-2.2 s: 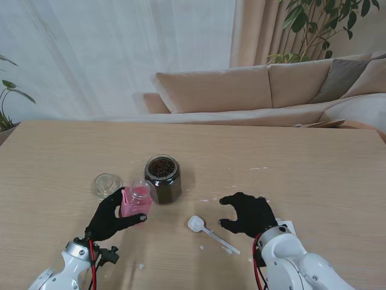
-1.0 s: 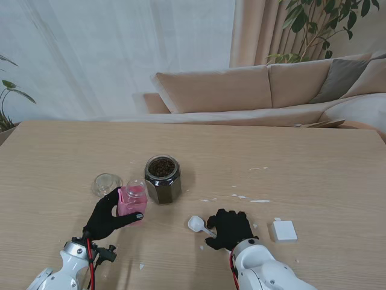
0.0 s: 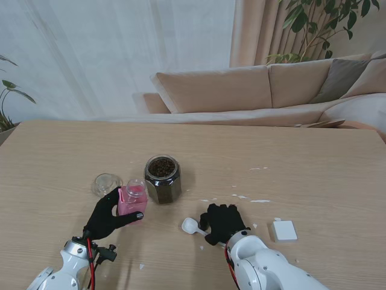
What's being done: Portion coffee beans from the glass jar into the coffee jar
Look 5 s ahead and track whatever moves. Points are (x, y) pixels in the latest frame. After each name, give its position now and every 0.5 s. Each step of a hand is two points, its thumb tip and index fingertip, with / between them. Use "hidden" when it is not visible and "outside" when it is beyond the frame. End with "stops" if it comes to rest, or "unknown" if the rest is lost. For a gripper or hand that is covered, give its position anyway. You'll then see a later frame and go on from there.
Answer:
white plastic scoop: (204, 233) (203, 232) (203, 231) (203, 229) (203, 227) (202, 226) (202, 226) (202, 225) (203, 214) (200, 184) (190, 160)
right black-gloved robot hand: (206, 237)/(202, 228) (204, 236)/(201, 228) (203, 234)/(200, 228) (203, 231)/(200, 228) (203, 229)/(199, 226) (203, 228)/(199, 224) (201, 227)/(199, 224) (201, 226)/(199, 222) (202, 216)/(200, 211) (200, 186)/(199, 181) (190, 161)/(188, 156)

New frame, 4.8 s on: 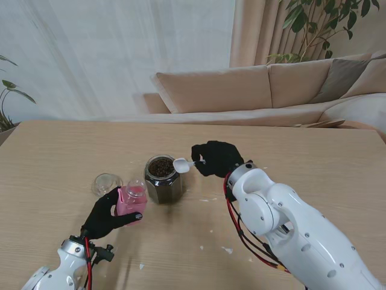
small clear jar with pink wrap: (131, 200) (130, 199) (128, 197) (127, 195) (126, 193) (125, 193) (126, 193) (131, 192) (136, 191) (139, 190) (140, 188)
white plastic scoop: (195, 163) (182, 155) (179, 158) (177, 160) (174, 163) (174, 163) (176, 161) (176, 159) (173, 157) (169, 157) (166, 160)
left black-gloved robot hand: (141, 216)/(120, 187) (138, 215)/(118, 184) (137, 213)/(117, 182) (135, 211)/(116, 180) (134, 209)/(115, 178) (134, 209)/(115, 178) (135, 209)/(115, 178) (140, 208)/(120, 178) (144, 206)/(125, 177) (147, 204)/(128, 176) (149, 201)/(129, 174)
right black-gloved robot hand: (195, 164)/(194, 159) (182, 156)/(180, 152) (179, 159)/(176, 154) (176, 162)/(172, 156) (173, 164)/(168, 159) (173, 164)/(169, 159) (176, 162)/(173, 158) (176, 160)/(174, 155) (173, 157)/(171, 152) (170, 158)/(168, 153) (167, 161)/(165, 155)

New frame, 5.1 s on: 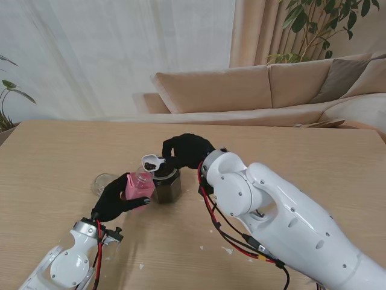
white plastic scoop: (165, 160) (164, 159) (164, 159) (163, 158) (162, 158) (161, 158) (161, 158) (160, 159) (160, 158) (159, 158) (166, 152)
right black-gloved robot hand: (166, 162)/(165, 156) (166, 161)/(164, 155) (165, 160)/(163, 155) (163, 160)/(161, 154) (162, 160)/(159, 153) (161, 161)/(158, 152) (159, 162)/(156, 152) (158, 163)/(154, 151) (157, 163)/(153, 151) (157, 163)/(153, 150) (165, 156)/(161, 145)

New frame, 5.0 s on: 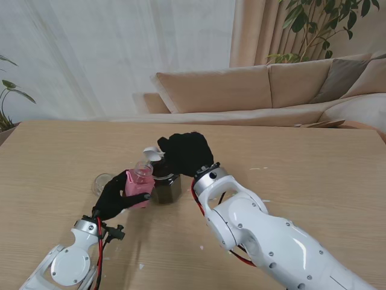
small clear jar with pink wrap: (140, 185) (133, 183) (129, 181) (128, 181) (128, 181) (129, 182) (131, 183) (134, 184) (136, 185) (139, 185) (140, 185)
white plastic scoop: (166, 152) (176, 149) (176, 154) (175, 159) (174, 164) (175, 165) (177, 163) (177, 158) (176, 153) (171, 151) (166, 154)
left black-gloved robot hand: (150, 196)/(128, 170) (143, 195)/(121, 169) (139, 192)/(116, 166) (139, 193)/(116, 166) (138, 193)/(115, 166) (138, 193)/(116, 167) (140, 194)/(118, 168) (143, 196)/(121, 169) (146, 196)/(124, 170) (148, 196)/(127, 170) (150, 196)/(129, 170)
right black-gloved robot hand: (165, 156)/(161, 145) (175, 152)/(171, 143) (173, 157)/(169, 148) (173, 162)/(168, 154) (172, 166)/(168, 158) (174, 166)/(171, 160) (176, 163)/(174, 159) (176, 159)/(175, 154) (176, 154)/(175, 149) (171, 153)/(169, 147) (166, 155)/(165, 149)

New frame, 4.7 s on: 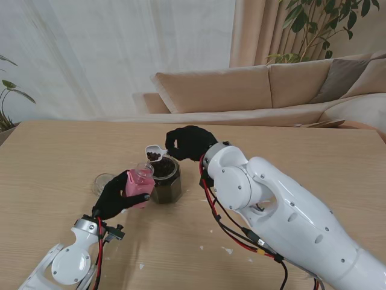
small clear jar with pink wrap: (140, 185) (141, 185) (141, 184) (141, 184) (141, 184) (141, 184) (141, 184) (140, 184) (138, 183) (135, 182) (133, 181)
white plastic scoop: (169, 151) (165, 155) (162, 157) (160, 157) (160, 156) (160, 156) (160, 155) (165, 152) (170, 148) (177, 149) (177, 153)
left black-gloved robot hand: (149, 196)/(128, 170) (150, 196)/(129, 170) (151, 195)/(129, 169) (151, 196)/(129, 170) (151, 195)/(129, 169) (151, 195)/(130, 169) (151, 195)/(129, 169) (149, 195)/(128, 169) (148, 195)/(126, 169) (144, 193)/(122, 167) (143, 193)/(120, 167)
right black-gloved robot hand: (169, 152)/(168, 147) (165, 156)/(163, 150) (161, 158)/(160, 152) (160, 160)/(157, 152) (159, 160)/(155, 150) (158, 160)/(153, 149) (158, 160)/(153, 148) (163, 156)/(158, 144) (168, 152)/(164, 140) (175, 152)/(170, 142) (175, 156)/(170, 147)

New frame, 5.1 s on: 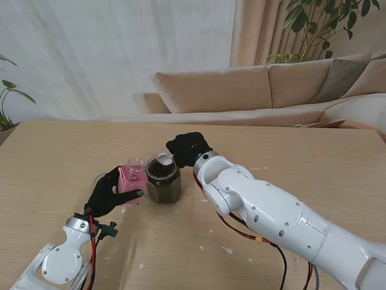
white plastic scoop: (176, 155) (175, 160) (173, 165) (175, 165) (176, 161) (174, 156) (172, 151) (164, 153) (160, 158) stops
left black-gloved robot hand: (142, 193)/(120, 167) (142, 193)/(120, 167) (142, 193)/(119, 167) (142, 194)/(120, 167) (143, 194)/(122, 168) (145, 195)/(123, 169) (146, 195)/(125, 170) stops
right black-gloved robot hand: (174, 157)/(169, 149) (172, 163)/(168, 154) (172, 166)/(168, 159) (174, 165)/(172, 160) (175, 162)/(174, 157) (174, 157)/(173, 152) (171, 152)/(170, 147) (164, 155)/(163, 149) (161, 160)/(159, 153) (159, 161)/(157, 154) (157, 160)/(155, 152)

